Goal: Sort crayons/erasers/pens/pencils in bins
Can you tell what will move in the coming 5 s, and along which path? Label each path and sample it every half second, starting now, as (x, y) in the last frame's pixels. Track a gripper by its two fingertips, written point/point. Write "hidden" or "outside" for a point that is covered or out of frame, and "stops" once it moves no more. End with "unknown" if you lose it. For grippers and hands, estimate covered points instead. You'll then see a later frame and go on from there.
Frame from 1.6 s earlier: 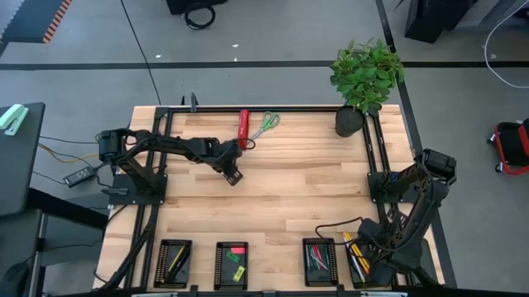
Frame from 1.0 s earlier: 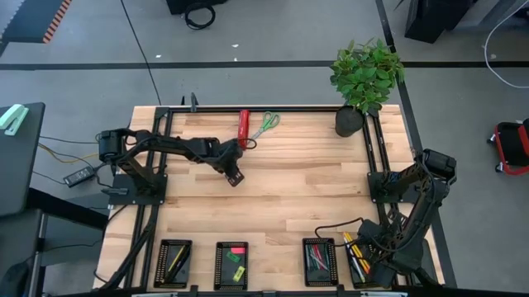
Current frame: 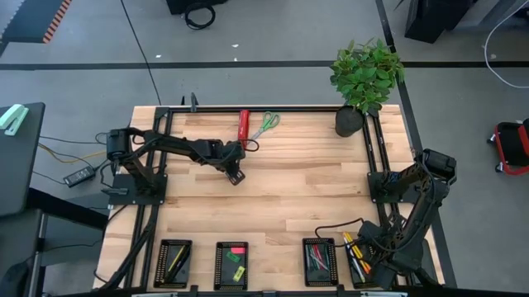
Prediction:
red crayon: hidden hidden (267, 188) (272, 203) (290, 224) (307, 246) (315, 253) stops
robot's left gripper: (232, 167)/(235, 171) (237, 168)/(237, 169) (261, 180)/(261, 181) (272, 206)/(272, 208) (285, 218)/(284, 219) (311, 248)/(310, 249) (320, 258)/(319, 259) (322, 248)/(319, 253) (317, 230)/(314, 235) (290, 200)/(290, 200) (245, 177)/(245, 177)
robot's right gripper: (379, 237)/(382, 233) (378, 237)/(382, 232) (379, 236)/(382, 232) (386, 230)/(389, 225) (375, 226)/(379, 222) (371, 223)/(374, 219) (371, 223)/(374, 219) (370, 223)/(373, 218) (360, 215)/(363, 210) (354, 204)/(355, 203) (345, 174)/(345, 174)

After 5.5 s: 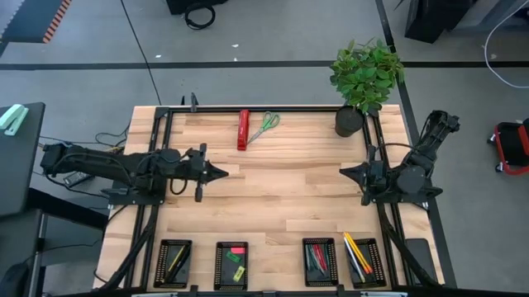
robot's left gripper: (229, 175)/(229, 175) (221, 177)/(221, 177) (217, 170)/(217, 171) (217, 167)/(217, 167) (217, 169)/(217, 171) (213, 163)/(213, 163) (206, 165)/(206, 165) stops
robot's right gripper: (339, 171)/(339, 171) (335, 172)/(335, 172) (331, 166)/(331, 166) (325, 167)/(325, 167) (326, 167)/(326, 166) (332, 157)/(332, 157) stops

